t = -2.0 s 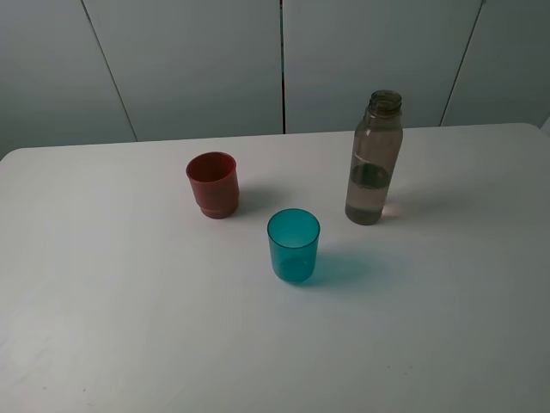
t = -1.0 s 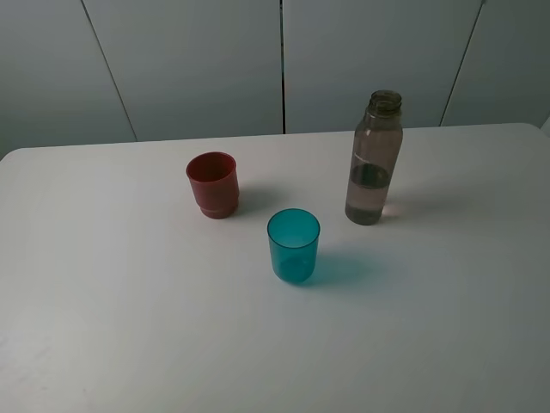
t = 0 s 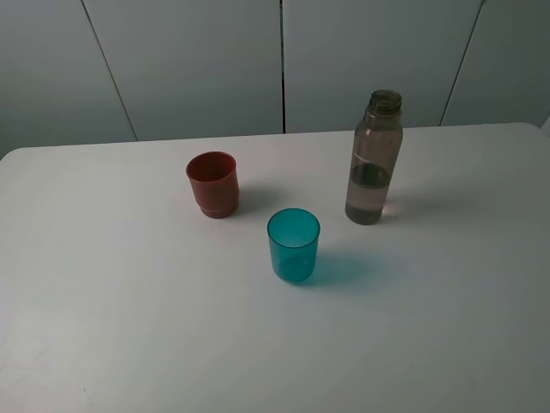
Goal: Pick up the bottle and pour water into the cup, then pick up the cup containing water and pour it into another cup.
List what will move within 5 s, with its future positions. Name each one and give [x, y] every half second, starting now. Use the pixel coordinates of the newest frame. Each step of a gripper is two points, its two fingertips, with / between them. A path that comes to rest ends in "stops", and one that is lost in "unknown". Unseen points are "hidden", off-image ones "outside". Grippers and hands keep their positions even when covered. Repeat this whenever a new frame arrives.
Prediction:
smoky transparent bottle: [374, 161] [374, 161] [374, 161] [374, 161] [374, 161] [377, 158] [379, 157] [398, 139] [403, 146] [380, 173] [384, 176]
black robot gripper: outside outside [406, 129]/[473, 123] [366, 165]/[424, 154] [344, 160]/[395, 147] [345, 155]/[385, 144] [347, 154]/[384, 144] [362, 147]/[400, 122] [367, 164]/[398, 122] [351, 200]/[371, 145] [361, 203]/[371, 148]

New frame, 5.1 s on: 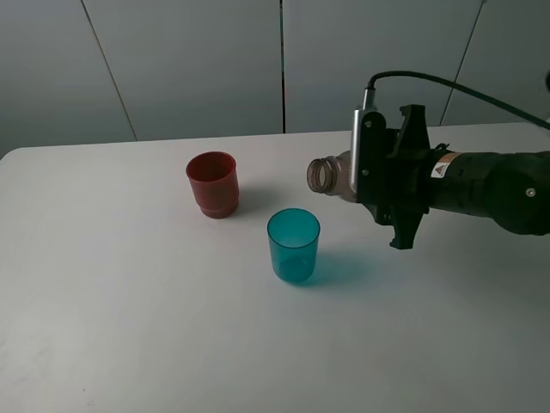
smoky transparent bottle: [384, 176] [384, 165] [377, 165] [370, 162] [367, 153] [367, 152] [366, 149] [365, 144] [361, 138] [357, 132] [357, 127]
black robot gripper: [363, 204]/[371, 148] [368, 195]/[368, 138] [370, 195]/[360, 138] [369, 192]/[353, 136] [367, 183]/[348, 128] [369, 181]/[345, 130] [371, 176]/[340, 128] [372, 171]/[336, 126] [369, 164]/[333, 122] [367, 157]/[329, 117] [366, 153]/[327, 111]

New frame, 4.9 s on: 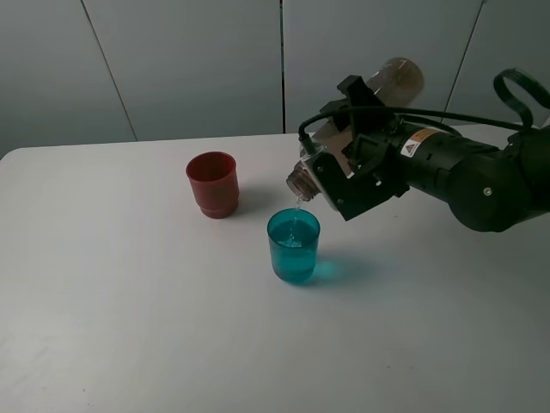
smoky transparent bottle: [357, 127] [357, 127] [352, 117] [356, 108] [377, 117] [381, 131] [383, 137] stops
black robot gripper: [366, 153]/[327, 111] [366, 153]/[327, 111] [343, 142]/[335, 94] [328, 123]/[359, 84] [346, 121]/[382, 102] [350, 131]/[386, 119] [346, 119]/[391, 105] [332, 78]/[386, 52] [309, 103]/[355, 69] [313, 222]/[348, 181] [309, 267]/[339, 225]

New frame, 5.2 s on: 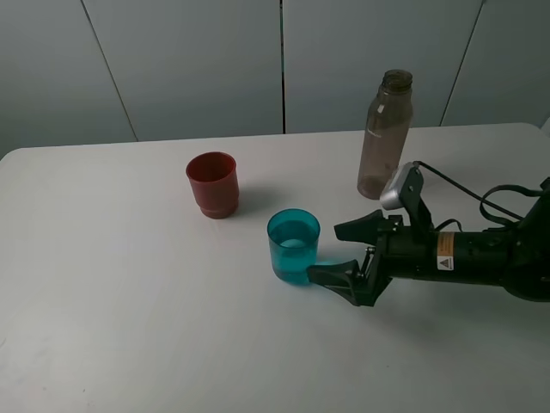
teal translucent cup: [293, 245] [293, 245] [293, 245] [293, 245] [293, 245] [293, 245] [294, 247] [295, 244] [279, 215] [259, 180] [249, 139]
black robot gripper: [307, 273]/[335, 231] [302, 271]/[328, 228] [295, 268]/[317, 225] [284, 271]/[305, 225] [276, 274]/[296, 225] [271, 276]/[293, 225] [272, 268]/[291, 229] [273, 264]/[291, 227] [256, 234]/[277, 199] [235, 197]/[259, 164] [220, 152]/[253, 122]

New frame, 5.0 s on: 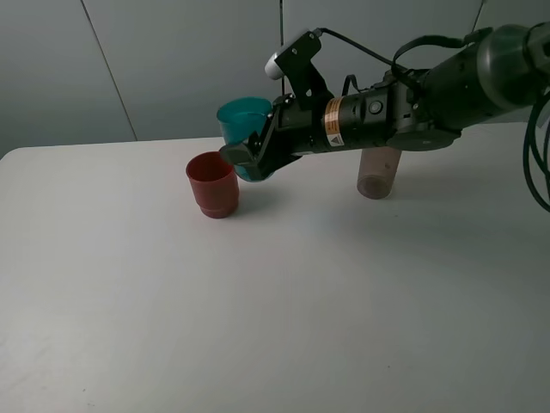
teal translucent cup: [249, 139] [260, 104] [257, 98] [250, 101] [248, 107] [250, 111] [252, 111] [254, 108] stops
black robot gripper: [220, 152]/[253, 122] [234, 119]/[266, 87] [231, 115]/[262, 82] [226, 122]/[254, 82] [228, 133]/[248, 83] [233, 138]/[245, 83] [236, 138]/[246, 82] [241, 138]/[245, 80] [246, 137]/[246, 79] stops

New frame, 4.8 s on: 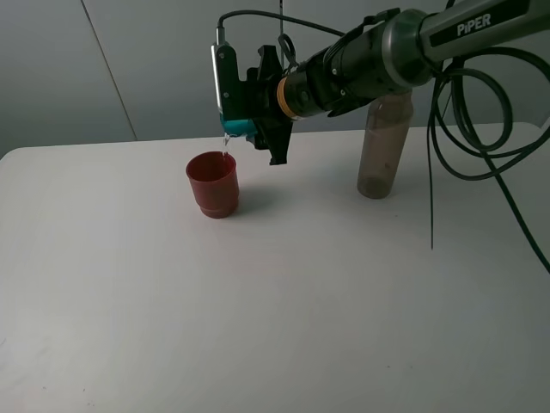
teal translucent cup: [256, 108] [256, 108] [253, 106] [247, 111] [243, 122] [237, 123] [225, 127] [220, 121] [217, 106] [233, 106] [289, 142]
black robot gripper: [247, 138]/[243, 79] [247, 138]/[242, 79] [245, 135]/[238, 77] [243, 140]/[231, 84] [245, 148]/[226, 95] [244, 147]/[220, 98] [236, 149]/[209, 103] [228, 143]/[208, 98] [213, 131]/[217, 84] [216, 130]/[242, 86] [260, 157]/[298, 126]

